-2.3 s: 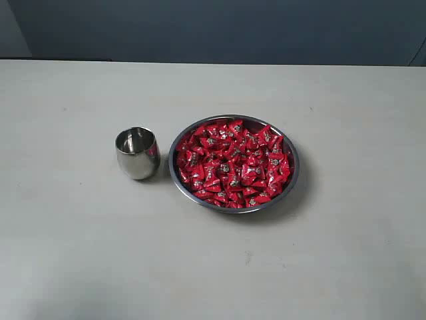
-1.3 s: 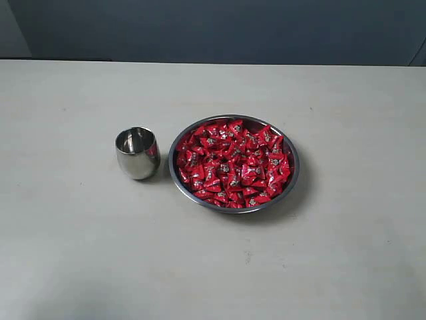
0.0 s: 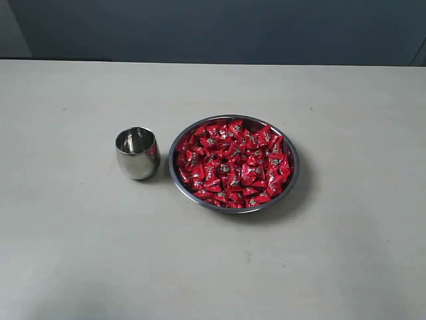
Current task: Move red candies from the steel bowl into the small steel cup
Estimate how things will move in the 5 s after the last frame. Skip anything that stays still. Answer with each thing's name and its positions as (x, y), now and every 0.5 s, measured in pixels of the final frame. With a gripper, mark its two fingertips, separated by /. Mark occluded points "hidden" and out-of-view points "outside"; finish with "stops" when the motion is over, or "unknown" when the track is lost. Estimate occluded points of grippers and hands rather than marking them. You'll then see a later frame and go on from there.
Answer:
robot's right gripper: outside outside (216, 163)/(237, 153) (193, 188)/(212, 180) (208, 193)/(208, 192) (214, 151)/(214, 151) (235, 128)/(236, 128) (181, 126)/(181, 126) (189, 141)/(189, 141) (213, 146)/(217, 145) (211, 155)/(227, 150)

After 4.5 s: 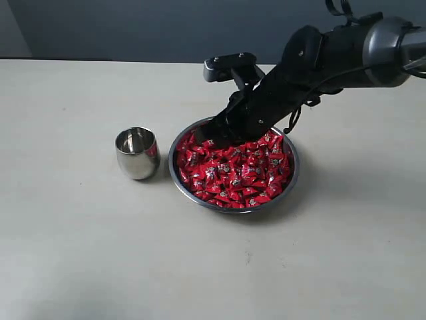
red wrapped candy: (230, 153) hidden hidden (218, 161) (207, 150) (178, 135) (131, 135) hidden hidden hidden hidden
robot's right gripper: (213, 146)/(217, 145) (211, 155)/(227, 150) (214, 158)/(230, 152) (215, 173)/(233, 166) (220, 141)/(221, 141) (174, 126)/(175, 126) (128, 134)/(130, 132) (128, 123)/(148, 112) (200, 123)/(219, 113) (247, 156)/(266, 146) (244, 160)/(262, 150)

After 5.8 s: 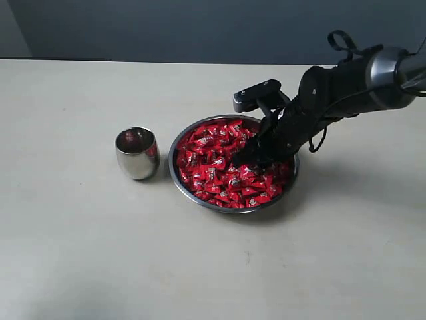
red wrapped candy: (248, 171) (246, 171) (243, 170) (242, 150) (206, 139) (129, 135) (131, 141) (132, 147) stops
red wrapped candy: (210, 174) (210, 174) (210, 174) (210, 174) (210, 174) (210, 174) (210, 174) (210, 174) (210, 174) hidden (198, 173)
robot's right gripper: (246, 167)/(263, 158) (237, 180)/(254, 170) (245, 173)/(245, 173) (243, 143)/(243, 143) (199, 128)/(199, 128) (130, 123)/(130, 123) (135, 113)/(150, 102) (229, 134)/(242, 127) (207, 173)/(220, 167) (202, 177)/(224, 167) (201, 173)/(203, 172)

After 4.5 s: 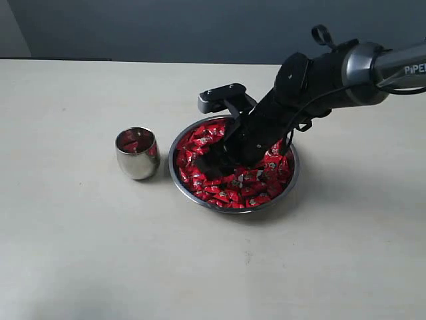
red wrapped candy: hidden (198, 173) (193, 155) (192, 156) (192, 160) hidden (182, 148) hidden (142, 147) stops
robot's right gripper: (203, 177)/(224, 167) (200, 174)/(204, 172) (195, 151)/(196, 151) (157, 114)/(158, 114) (178, 155)/(197, 143) (184, 170)/(193, 165) (186, 149)/(187, 149) (123, 115)/(124, 115) (113, 130)/(130, 121) (224, 146)/(239, 137) (219, 155)/(238, 144)

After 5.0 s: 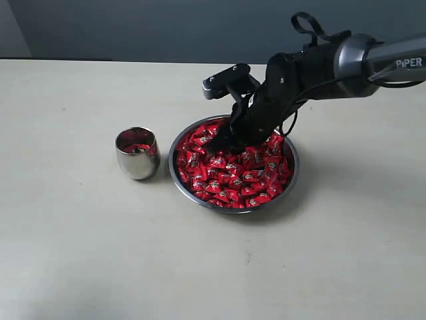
robot's right gripper: (220, 153)/(239, 143) (222, 155)/(242, 147) (226, 128)/(235, 125) (158, 116)/(168, 111) (126, 139)/(138, 133) (137, 121)/(156, 108) (200, 133)/(217, 123) (213, 147)/(229, 139) (216, 119)/(217, 118) (124, 111)/(124, 110) (125, 139)/(125, 139)

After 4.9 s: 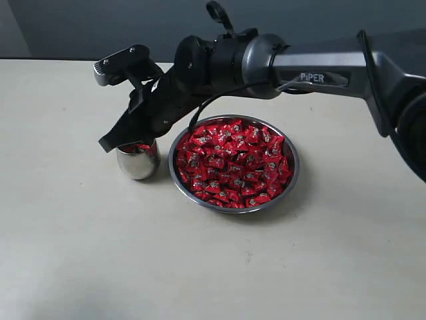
red wrapped candy: (202, 141) (202, 141) hidden hidden hidden (201, 118) hidden hidden hidden (138, 143) (138, 143)
robot's right gripper: (123, 137)/(124, 137) (119, 148)/(139, 133) (172, 121)/(189, 108) (188, 135)/(205, 127) (190, 151)/(206, 144) (201, 131)/(201, 131) (143, 115)/(144, 115) (138, 135)/(138, 135) (128, 140)/(149, 127) (205, 154)/(224, 144) (217, 164)/(219, 163)

